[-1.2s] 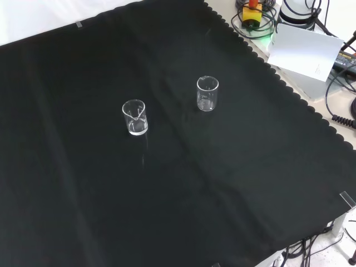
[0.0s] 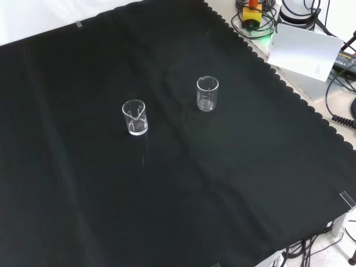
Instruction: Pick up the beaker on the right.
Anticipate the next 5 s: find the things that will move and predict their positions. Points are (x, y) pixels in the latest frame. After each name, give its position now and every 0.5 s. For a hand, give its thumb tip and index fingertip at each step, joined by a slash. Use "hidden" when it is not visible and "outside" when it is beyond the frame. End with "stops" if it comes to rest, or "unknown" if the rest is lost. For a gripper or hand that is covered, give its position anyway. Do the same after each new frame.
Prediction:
white and black robot hand: outside outside outside (152, 46)/(111, 39) (147, 67)/(105, 64) (148, 85)/(106, 85) (152, 93)/(109, 95) (154, 101)/(112, 105) (152, 106)/(111, 112) (151, 110)/(112, 116) (151, 113)/(113, 119)

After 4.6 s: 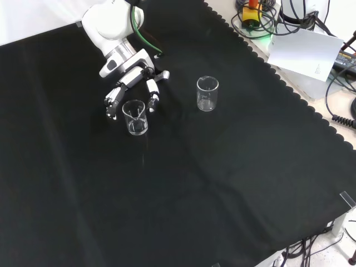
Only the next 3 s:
clear glass beaker: (135, 117) (135, 117) (135, 117) (135, 118) (135, 117) (135, 111) (135, 105)
white and black robot hand: (151, 110)/(112, 117) (150, 114)/(113, 119) (150, 117)/(113, 122) (150, 120)/(116, 125) (149, 121)/(119, 126) (150, 116)/(119, 118) (152, 111)/(119, 111)

